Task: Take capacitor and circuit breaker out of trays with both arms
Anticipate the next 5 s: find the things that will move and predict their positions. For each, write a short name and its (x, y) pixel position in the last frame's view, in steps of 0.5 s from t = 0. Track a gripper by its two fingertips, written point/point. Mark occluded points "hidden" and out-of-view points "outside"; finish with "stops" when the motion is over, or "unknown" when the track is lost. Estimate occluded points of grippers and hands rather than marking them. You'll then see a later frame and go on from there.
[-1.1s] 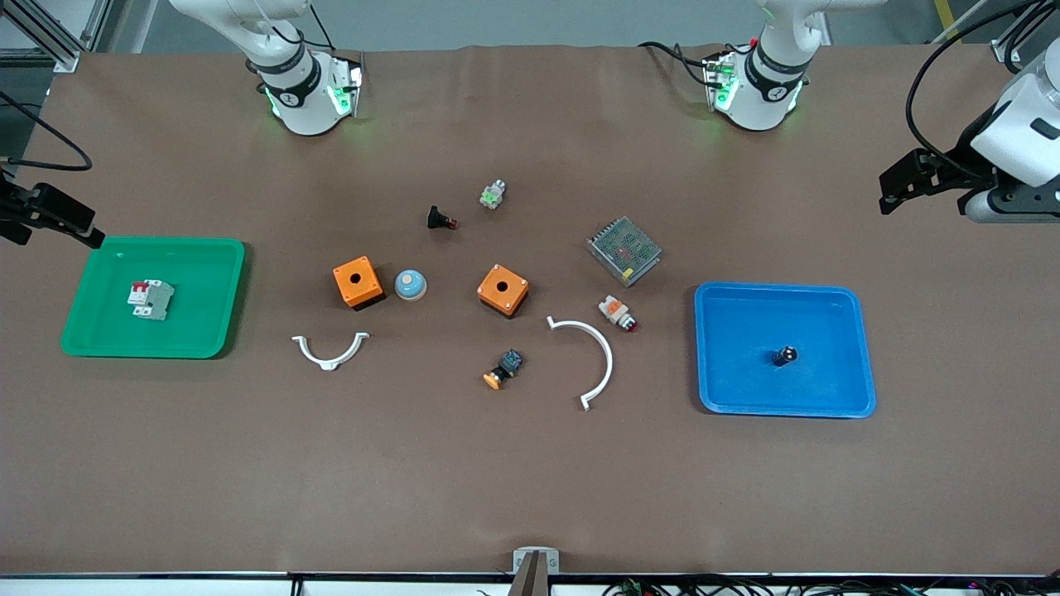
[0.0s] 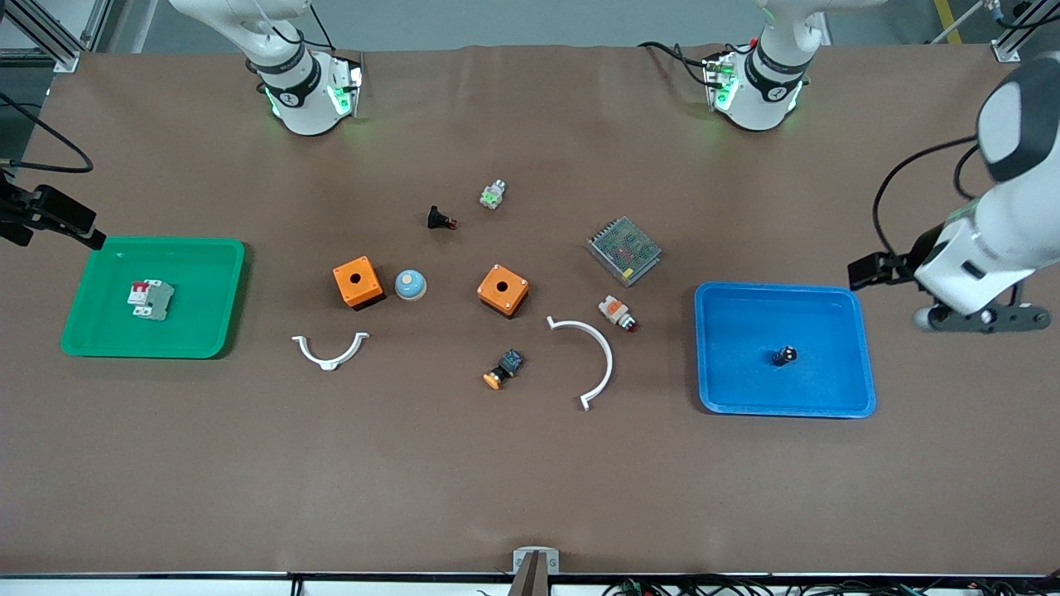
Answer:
small black capacitor: (785, 354) (785, 354) (785, 354) (782, 352) (768, 344) (757, 338) hidden hidden hidden (570, 272) (570, 272)
white and red circuit breaker: (151, 300) (151, 300) (151, 300) (151, 300) (151, 300) (151, 300) (153, 300) (154, 300) (139, 296) (187, 288) (318, 313)
robot's left gripper: (853, 286)/(915, 286) (807, 330)/(858, 329) (790, 353)/(823, 351) (772, 358)/(799, 357) (772, 356)/(789, 356) (734, 335)/(752, 335) (619, 292)/(636, 291) (563, 271)/(578, 268) (558, 274)/(578, 269) (577, 300)/(620, 286) (706, 328)/(761, 313)
robot's right gripper: (38, 241)/(104, 245) (32, 241)/(99, 244) (31, 248)/(97, 252) (45, 274)/(103, 280) (72, 302)/(121, 302) (98, 297)/(142, 297) (127, 294)/(163, 294) (143, 295)/(160, 295) (126, 291)/(145, 290) (169, 279)/(192, 279) (304, 302)/(326, 303)

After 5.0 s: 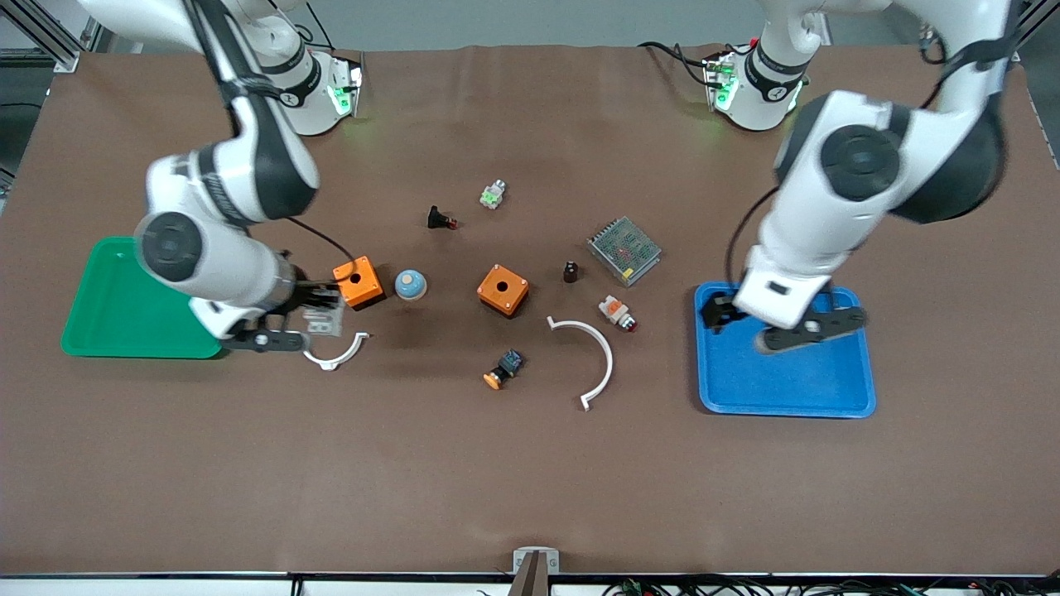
white and red circuit breaker: (325, 315) (376, 341) (387, 349) stops
robot's left gripper: (714, 328)/(769, 313) (835, 290)/(904, 282) (894, 245)/(966, 242) (902, 217)/(974, 214) (905, 202)/(976, 199) (906, 207)/(978, 204) (903, 215)/(975, 212) stops
robot's right gripper: (311, 303)/(332, 304) (368, 333)/(387, 334) (380, 342)/(399, 343) (362, 322)/(407, 323) (254, 224)/(309, 228) (151, 207)/(205, 210) (68, 217)/(128, 220) (59, 229)/(120, 232) (47, 230)/(109, 234) stops

